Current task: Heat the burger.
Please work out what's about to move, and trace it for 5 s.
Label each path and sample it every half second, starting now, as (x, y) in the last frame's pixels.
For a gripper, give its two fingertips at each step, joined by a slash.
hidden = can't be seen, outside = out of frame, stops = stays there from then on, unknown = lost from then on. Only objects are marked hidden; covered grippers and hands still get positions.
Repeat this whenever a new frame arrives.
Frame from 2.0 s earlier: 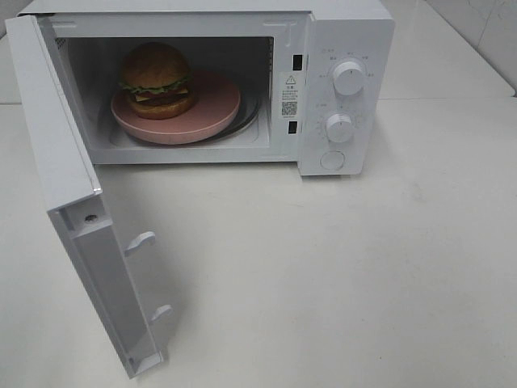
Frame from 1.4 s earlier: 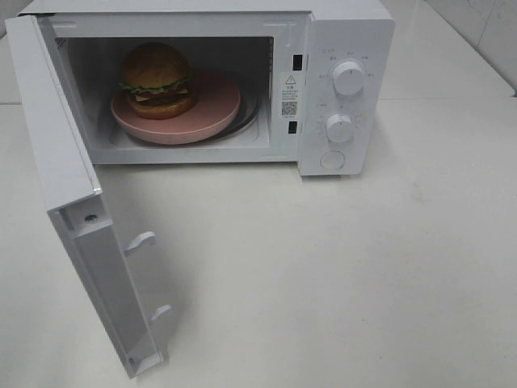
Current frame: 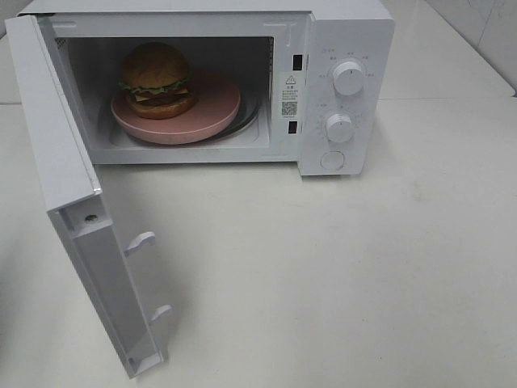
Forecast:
white microwave door: (78, 185) (78, 185) (78, 185) (78, 185) (102, 175) (145, 133) (171, 106) (170, 103) (170, 100) stops
left gripper: outside outside outside (2, 133)/(12, 177) (59, 148)/(71, 191) (118, 117)/(143, 152) (168, 85)/(204, 114) (207, 68)/(245, 92) (236, 71)/(274, 94) (231, 68)/(272, 91) (229, 77)/(267, 104)

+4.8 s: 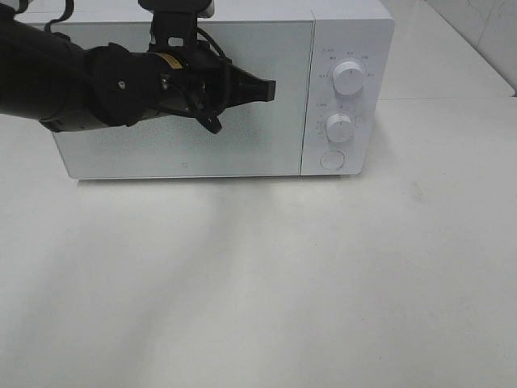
left gripper: (229, 66)/(271, 90) (231, 93)/(260, 126) (233, 120)/(248, 162) outside outside outside outside outside outside outside outside

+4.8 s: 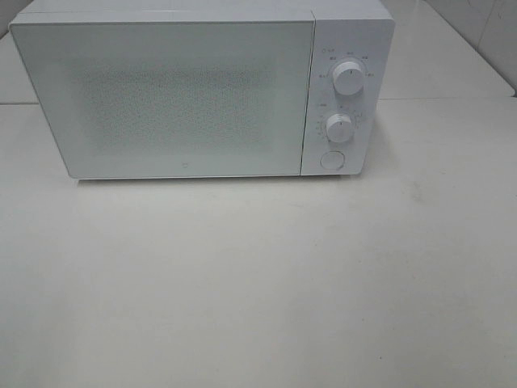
right gripper: outside outside outside outside outside (484, 53)/(515, 53) (452, 116)/(496, 115) (385, 150)/(436, 155) (360, 142)/(411, 146) (335, 135)/(385, 137) (315, 128)/(364, 129)

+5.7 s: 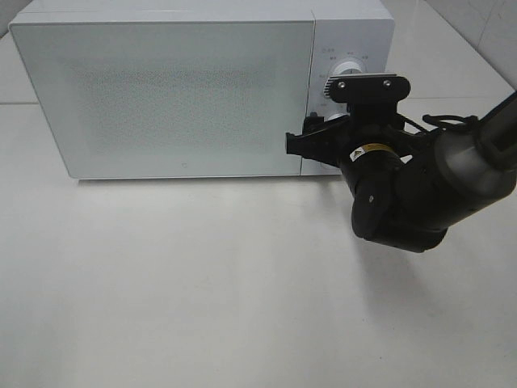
right gripper: (313, 122)/(360, 123) (312, 130)/(360, 130) (325, 128)/(353, 129) (326, 126)/(352, 130) (331, 118)/(348, 138) (339, 115)/(338, 141) (343, 116)/(333, 141) (342, 114)/(332, 142) (341, 109)/(329, 147) (333, 112)/(326, 157) (307, 143)/(328, 186)

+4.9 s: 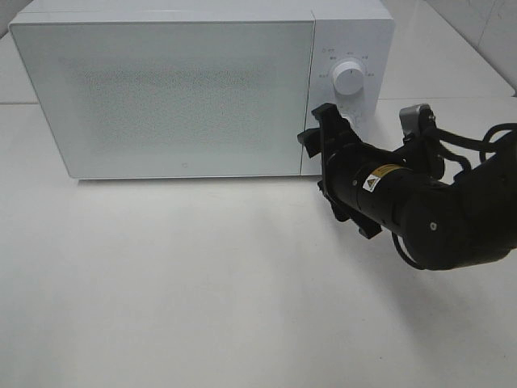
right gripper: (304, 137)/(323, 186) (318, 167)/(349, 188) (362, 214)/(392, 222) (433, 205)/(456, 212) outside outside outside outside outside (490, 93)/(509, 92) (435, 81)/(475, 74)

